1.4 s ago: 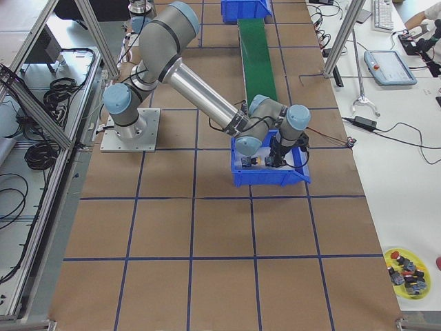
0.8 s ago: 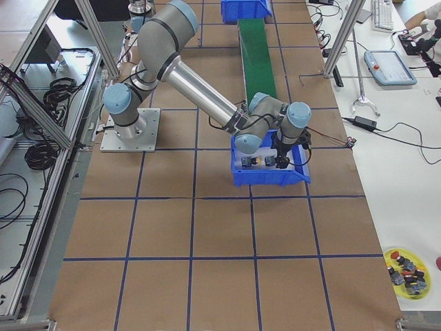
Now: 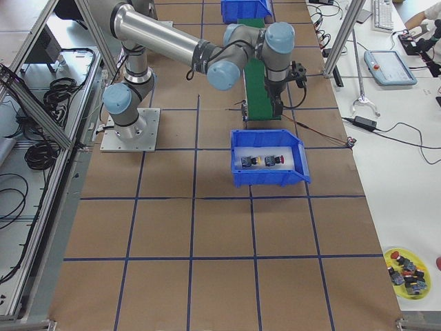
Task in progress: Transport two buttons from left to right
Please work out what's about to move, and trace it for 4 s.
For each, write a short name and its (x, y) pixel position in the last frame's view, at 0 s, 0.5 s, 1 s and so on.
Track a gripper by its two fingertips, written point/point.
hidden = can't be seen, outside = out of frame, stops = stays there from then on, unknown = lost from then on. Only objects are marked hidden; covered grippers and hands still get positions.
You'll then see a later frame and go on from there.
robot's right gripper: (270, 97)/(275, 116) (256, 59)/(258, 76) (250, 44)/(249, 59) (243, 42)/(242, 57) (240, 45)/(239, 59) stops

